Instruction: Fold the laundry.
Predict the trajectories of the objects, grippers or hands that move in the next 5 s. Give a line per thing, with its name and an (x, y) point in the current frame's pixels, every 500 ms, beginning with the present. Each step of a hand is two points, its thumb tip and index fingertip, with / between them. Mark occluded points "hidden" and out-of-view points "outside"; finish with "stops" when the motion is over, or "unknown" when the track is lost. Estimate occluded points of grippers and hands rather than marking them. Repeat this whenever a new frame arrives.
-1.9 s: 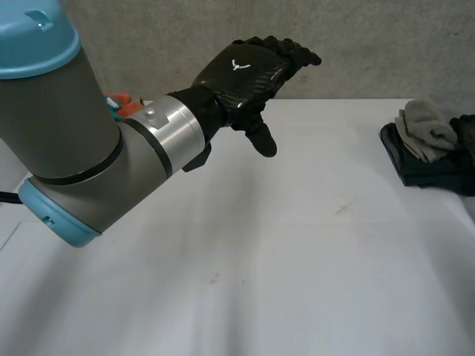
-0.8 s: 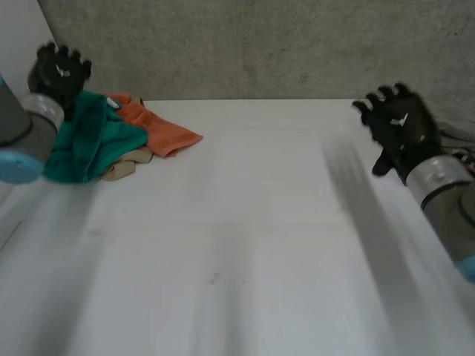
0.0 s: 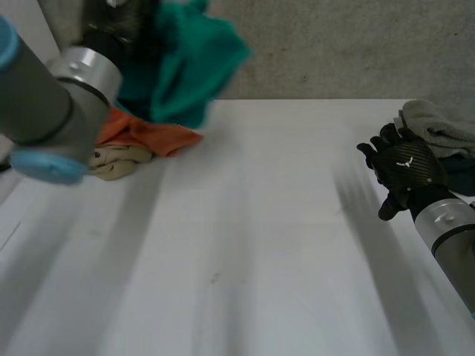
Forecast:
green towel: (174, 65) (234, 191) (244, 218) (226, 191) (219, 183) (226, 202) (234, 220) stops
left robot hand: (152, 53)/(162, 36) (195, 147)/(214, 97) (214, 193)/(235, 133) (219, 211)/(239, 153) (210, 217)/(230, 165) (183, 207)/(203, 166) (158, 198)/(178, 167) (161, 201)/(180, 177) (147, 180)/(160, 164) (159, 207)/(176, 178) (162, 189)/(171, 175)
right robot hand: (384, 216)/(360, 147) (366, 239)/(344, 168) (347, 216)/(329, 159) (327, 166)/(314, 132) (321, 164)/(308, 136) (332, 222)/(313, 178) (341, 278)/(317, 218) (320, 265)/(302, 221) (317, 248)/(302, 224) (311, 277)/(294, 223) (310, 248)/(296, 224)

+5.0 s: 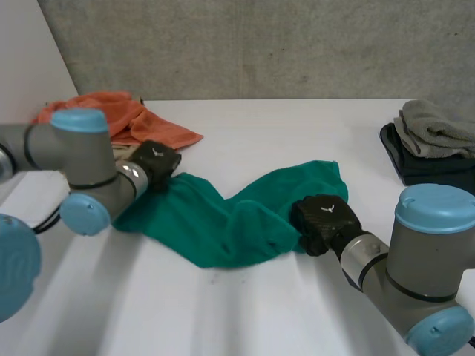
green towel: (235, 217) (237, 214) (242, 214) (243, 217) (230, 208) (267, 144) (286, 69) (259, 185) (258, 179) (266, 137) (275, 95)
left robot hand: (163, 189)/(172, 175) (146, 191)/(155, 175) (137, 194)/(144, 177) (137, 196)/(145, 178) (134, 179)/(140, 162) (134, 108)/(142, 88) (122, 63)/(130, 44) (141, 210)/(149, 187) (137, 208)/(148, 171) (127, 124)/(135, 100) (116, 40)/(122, 29)
right robot hand: (309, 249)/(295, 225) (336, 207)/(323, 189) (367, 206)/(350, 175) (371, 249)/(355, 199) (359, 224)/(350, 203) (407, 123)/(396, 102) (449, 50)/(440, 37) (374, 209)/(363, 187) (381, 201)/(370, 180) (409, 124)/(399, 107) (438, 47)/(428, 34)

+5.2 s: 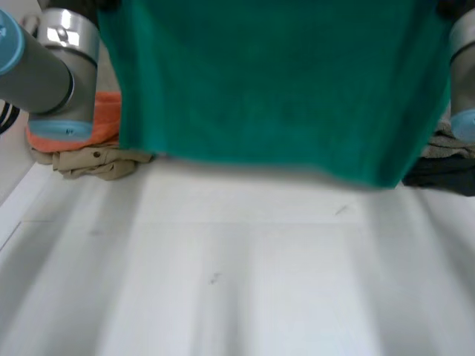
green towel: (278, 78) (263, 146) (263, 249) (248, 232) (249, 231) (255, 231) (293, 234) (288, 239) (279, 242) (261, 248) (245, 253)
left robot hand: (111, 6)/(117, 0) (135, 162)/(143, 140) (111, 273)/(135, 243) (127, 219)/(139, 195) (135, 207)/(152, 151) (137, 205)/(154, 135) (136, 207)/(154, 136) (135, 206)/(153, 133) (146, 210)/(167, 136) (162, 210)/(184, 135) (184, 244)/(201, 169)
right robot hand: (449, 16)/(439, 4) (392, 165)/(379, 147) (423, 261)/(396, 239) (361, 198)/(344, 176) (377, 210)/(354, 166) (430, 245)/(408, 209) (443, 203)/(426, 181) (321, 236)/(284, 196) (319, 257)/(288, 214) (295, 273)/(263, 222) (261, 286)/(228, 226)

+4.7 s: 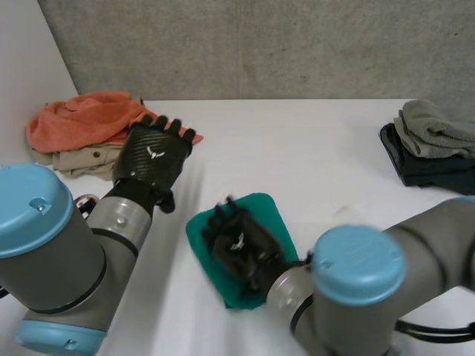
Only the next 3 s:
green towel: (243, 251) (245, 254) (246, 255) (244, 251) (271, 230) (341, 183) (411, 135)
left robot hand: (168, 209)/(191, 133) (194, 267)/(207, 193) (226, 259)/(245, 181) (263, 200)/(305, 115) (280, 199)/(330, 114) (278, 179)/(327, 91) (276, 159)/(325, 67)
right robot hand: (245, 294)/(206, 233) (272, 281)/(242, 222) (293, 285)/(264, 223) (292, 296)/(257, 231) (306, 265)/(279, 210) (375, 212)/(357, 167) (443, 159)/(436, 125)

